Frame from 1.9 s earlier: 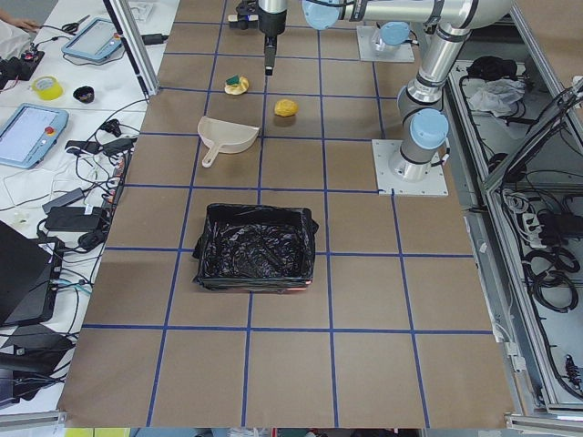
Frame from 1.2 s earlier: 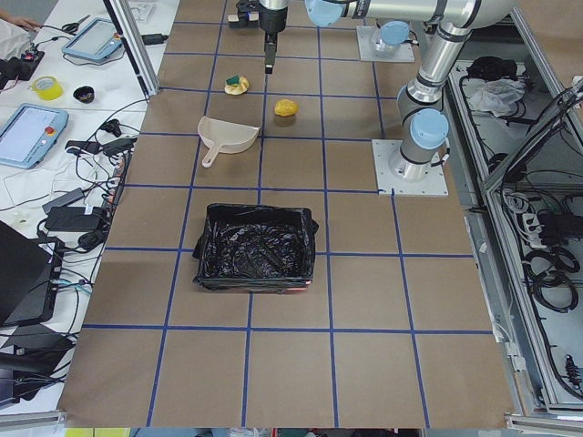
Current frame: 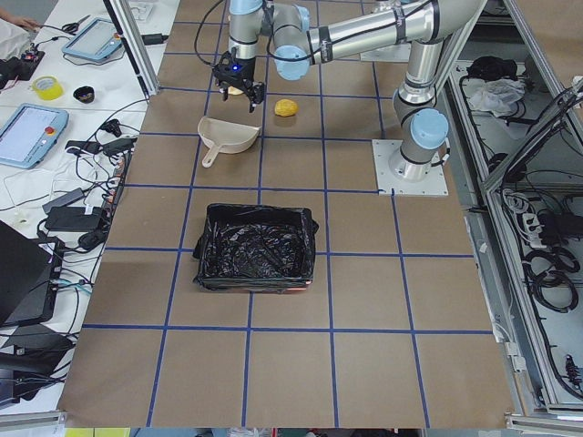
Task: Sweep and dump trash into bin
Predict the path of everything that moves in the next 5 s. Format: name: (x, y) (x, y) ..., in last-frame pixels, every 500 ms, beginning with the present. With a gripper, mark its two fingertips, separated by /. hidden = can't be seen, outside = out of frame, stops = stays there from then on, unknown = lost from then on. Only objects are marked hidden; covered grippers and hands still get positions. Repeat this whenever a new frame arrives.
beige dustpan: (226, 137) (226, 137) (226, 137) (226, 137) (227, 135) (228, 129) (230, 123) (231, 118) (230, 117) stops
beige hand brush: (252, 17) (252, 17) (252, 17) (252, 17) (252, 21) (255, 32) (258, 43) (258, 53) (254, 63) (250, 72) (247, 72)
robot's left gripper: (250, 111)/(226, 101) (230, 127)/(205, 120) (229, 146)/(204, 142) (231, 156)/(206, 154) (227, 159)/(210, 157) (216, 158)/(207, 156) (215, 144)/(207, 142) (223, 137)/(214, 136) stops
robot's right gripper: (271, 9)/outside (277, 19)/(276, 8) (279, 18)/(277, 10) (278, 16)/(278, 13) (276, 14)/(276, 11) (278, 24)/(279, 20) (284, 44)/(286, 40) (284, 61)/(286, 56) (273, 77)/(275, 73) (269, 88)/(269, 85) (265, 99)/(265, 96)

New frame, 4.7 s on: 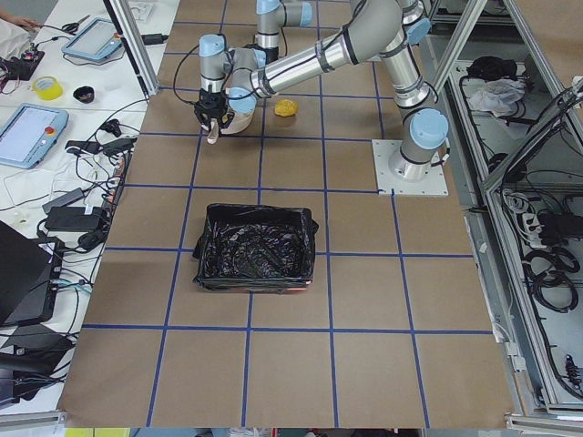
beige dustpan: (228, 115) (228, 114) (229, 112) (231, 108) (234, 108) (236, 113) (244, 118) (257, 124) (271, 130) stops
beige hand brush: (248, 76) (246, 69) (245, 66) (248, 72) (254, 74) (266, 66) (277, 68) (287, 80) (297, 93) (297, 101) (290, 93)
yellow bread roll: (286, 107) (286, 107) (286, 107) (286, 107) (286, 107) (286, 107) (286, 108) (286, 109) (286, 110) (284, 117) (282, 120)
curved croissant: hidden hidden hidden hidden hidden hidden (246, 116) (259, 120) (273, 125) stops
robot's left gripper: (219, 136)/(211, 135) (219, 136)/(211, 135) (220, 133)/(212, 132) (227, 128)/(218, 126) (226, 127)/(218, 125) (225, 129)/(216, 128) (236, 140)/(228, 138) (263, 148)/(254, 146) (272, 154)/(264, 152) stops
robot's right gripper: (269, 96)/(270, 93) (260, 91)/(261, 89) (272, 75)/(274, 72) (274, 93)/(278, 90) (270, 92)/(272, 90) (286, 68)/(288, 64) (311, 70)/(314, 65) (333, 91)/(335, 86) (334, 108)/(336, 103) (327, 109)/(327, 105) (324, 101)/(323, 97)

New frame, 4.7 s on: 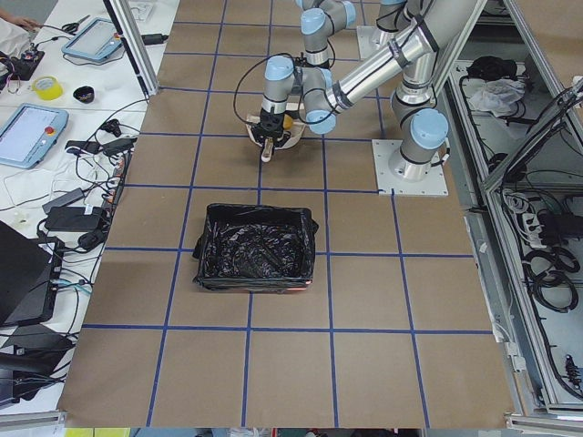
beige dustpan: (274, 131) (273, 127) (273, 123) (267, 127) (255, 140) (244, 153) (240, 198) (232, 218) (223, 221) (214, 224) (209, 224)
beige hand brush: (295, 104) (286, 85) (277, 66) (267, 48) (258, 30) (248, 12) (248, 14) (250, 15) stops
yellow bread roll: (282, 121) (281, 119) (280, 117) (275, 123) (265, 137) (255, 152) (247, 197) (251, 218) (264, 224) (277, 230) (285, 235)
curved croissant: (276, 127) (275, 124) (275, 121) (270, 127) (262, 142) (253, 157) (245, 205) (248, 229) (259, 237) (269, 246) (275, 256)
robot's left gripper: (272, 154)/(263, 152) (271, 153)/(263, 151) (271, 145)/(262, 144) (253, 125)/(244, 123) (234, 144)/(223, 142) (237, 193)/(225, 190) (224, 236)/(213, 231) (195, 259)/(184, 251) (173, 252)/(166, 242) (166, 243)/(162, 231) (165, 229)/(164, 216)
robot's right gripper: (325, 108)/(324, 104) (319, 95)/(319, 91) (304, 61)/(304, 56) (286, 24)/(287, 20) (276, 10)/(277, 6) (275, 9)/(275, 6) (275, 11)/(276, 7) (274, 11)/(274, 4) outside outside outside

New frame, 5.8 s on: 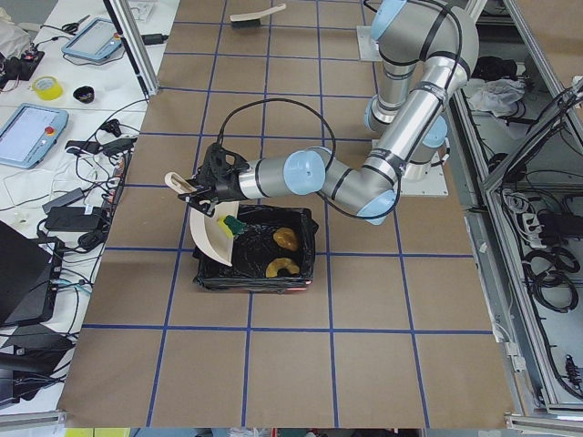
beige dustpan: (210, 223) (214, 226) (218, 229) (216, 215) (213, 202) (220, 173) (228, 141) (228, 130) (223, 134) stops
yellow and green sponge: (231, 226) (236, 234) (241, 242) (244, 247) (248, 253) stops
robot's left gripper: (179, 196)/(182, 184) (188, 199)/(191, 187) (195, 197)/(199, 186) (197, 188)/(199, 178) (180, 190)/(178, 178) (189, 163)/(182, 154) (209, 144)/(200, 139) (217, 150)/(208, 148) (216, 156)/(207, 155) stops

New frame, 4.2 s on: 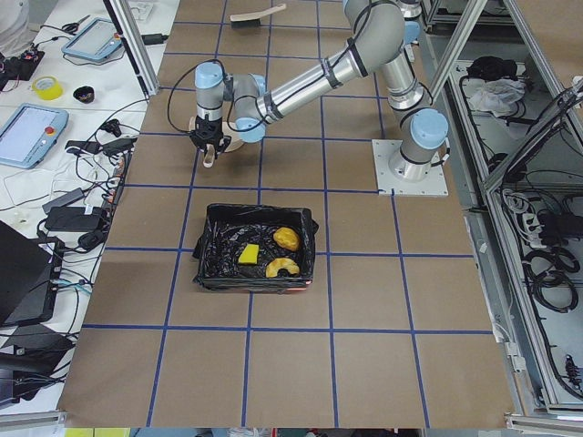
robot's left gripper: (215, 158)/(207, 156) (216, 157)/(207, 156) (221, 157)/(213, 156) (223, 155)/(215, 154) (227, 154)/(214, 153) (225, 131)/(211, 127) (218, 109)/(207, 96) (229, 94)/(223, 77) (250, 80)/(248, 63) (259, 77)/(260, 59) (272, 68)/(273, 50)

